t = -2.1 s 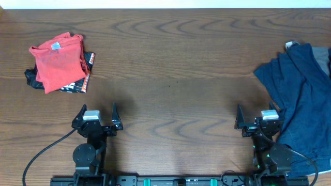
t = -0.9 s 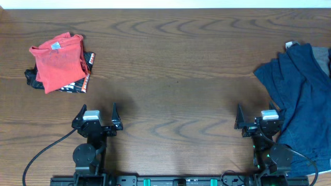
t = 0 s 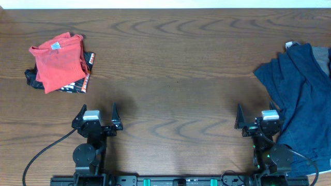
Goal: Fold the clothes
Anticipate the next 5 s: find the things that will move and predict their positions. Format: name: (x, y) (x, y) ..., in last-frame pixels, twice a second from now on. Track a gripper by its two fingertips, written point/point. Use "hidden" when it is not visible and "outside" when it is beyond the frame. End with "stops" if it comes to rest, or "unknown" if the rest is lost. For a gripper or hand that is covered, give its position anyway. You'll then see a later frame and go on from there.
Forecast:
navy blue shorts: (303, 103) (303, 103) (303, 103) (303, 103) (303, 103) (303, 103) (302, 103) (296, 99) (269, 101) (247, 93) (245, 91)
robot's left gripper: (86, 106)/(114, 104) (90, 106)/(117, 106) (88, 102)/(116, 101) (91, 102)/(119, 101) (91, 102)/(119, 101) (91, 102)/(119, 101) (91, 102)/(119, 101) (91, 102)/(119, 101) (91, 102)/(119, 101) (95, 99)/(122, 99) (134, 103)/(154, 98)
robot's right gripper: (239, 104)/(268, 102) (243, 102)/(272, 101) (245, 84)/(274, 84) (267, 85)/(295, 89) (277, 99)/(294, 104) (283, 98)/(295, 102) (286, 99)/(286, 99) (290, 67)/(290, 67) (212, 60)/(212, 60) (216, 75)/(242, 74) (257, 83)/(285, 91)

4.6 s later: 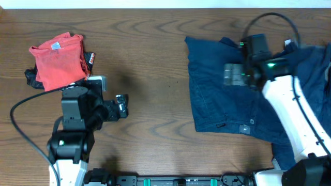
navy blue shorts: (245, 91) (245, 91) (245, 92) (233, 91) (197, 87) (172, 84) (170, 84) (166, 84) (161, 83) (161, 83) (158, 88)
robot's left gripper: (103, 97)/(128, 96) (147, 105)/(167, 100) (190, 116)/(208, 111) (196, 123)/(197, 123) (112, 74)/(122, 65) (129, 127)/(146, 111) (160, 144)/(171, 135) (134, 130)/(134, 130) (128, 148)/(141, 130) (138, 134)/(139, 133) (136, 143)/(136, 143)
robot's right gripper: (232, 76)/(260, 79) (261, 85)/(289, 94) (263, 87)/(291, 96) (264, 88)/(292, 98) (264, 89)/(291, 99) (255, 90)/(282, 99) (254, 92)/(281, 101) (251, 94)/(277, 103) (226, 105)/(250, 113) (223, 107)/(237, 117) (232, 118)/(232, 118)

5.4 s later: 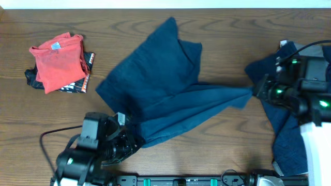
navy blue shorts: (161, 90) (181, 90) (172, 95) (165, 96) (165, 96) (165, 96) (168, 91) (168, 82) (164, 77) (159, 79) (157, 81)
robot's left gripper: (143, 142)/(144, 142) (130, 127)/(130, 126) (122, 107)/(123, 107) (122, 115)/(123, 114) (121, 120)/(122, 120) (121, 120)/(122, 120) (122, 118)/(123, 118) (118, 112)/(118, 111) (109, 94)/(109, 94) (92, 102)/(104, 88) (95, 115)/(111, 96)
robot's right gripper: (255, 86)/(255, 86) (268, 44)/(268, 44) (225, 50)/(231, 50) (205, 75)/(218, 79) (204, 72)/(219, 79) (212, 82)/(212, 82) (234, 64)/(234, 64) (232, 39)/(232, 39) (206, 35)/(206, 35) (185, 54)/(198, 54) (193, 73)/(206, 71)

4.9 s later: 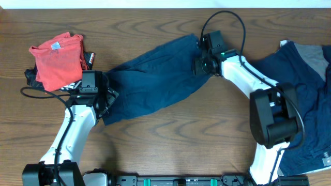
navy blue shorts: (155, 80) (163, 82) (171, 84) (162, 99) (154, 106) (152, 103) (162, 99) (166, 99) (166, 100) (164, 103) (168, 108)
robot's left gripper: (94, 114)/(109, 95) (103, 109)/(117, 94) (125, 107)/(125, 106) (122, 107)/(122, 106) (117, 99)/(118, 99) (122, 100)/(122, 100) (153, 84)/(153, 84) (171, 78)/(180, 76) (145, 66)/(158, 63) (134, 90)/(147, 86) (140, 123)/(154, 116)
robot's right gripper: (193, 69)/(205, 68) (201, 80)/(217, 79) (210, 67)/(226, 66) (180, 98)/(185, 96) (137, 112)/(143, 108) (179, 76)/(190, 72) (191, 99)/(197, 97) (192, 110)/(199, 108) (199, 78)/(208, 76) (175, 113)/(182, 110) (187, 93)/(198, 91)

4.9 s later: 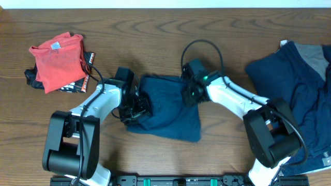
navy blue shorts: (167, 108) (175, 105) (179, 104) (173, 96) (97, 55) (75, 69) stops
robot's left gripper: (138, 122)/(152, 116) (135, 96)/(155, 89) (147, 92)/(162, 87) (156, 80)/(157, 80) (65, 43)/(66, 42) (40, 74)/(54, 56) (116, 88)/(137, 80) (109, 114)/(133, 109) (82, 116)/(113, 115) (80, 118)/(111, 117) (80, 118)/(110, 117)
robot's right gripper: (185, 99)/(195, 96) (194, 91)/(205, 88) (194, 87)/(207, 83) (206, 76)/(221, 73) (223, 76)/(238, 74) (221, 77)/(240, 75) (229, 79)/(256, 82) (241, 84)/(270, 87) (250, 120)/(280, 126) (249, 127)/(279, 134) (252, 111)/(283, 114)

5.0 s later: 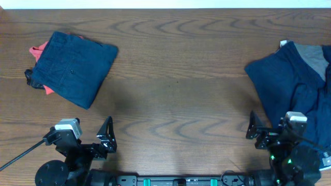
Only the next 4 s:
robot's left gripper: (80, 118)/(110, 117) (80, 118)/(110, 117) (80, 118)/(111, 117) (80, 118)/(111, 117) (78, 126)/(107, 120) (80, 105)/(107, 101) (85, 107)/(112, 104) stops
robot's right gripper: (252, 111)/(283, 114) (243, 101)/(272, 101) (239, 104)/(267, 103) stops

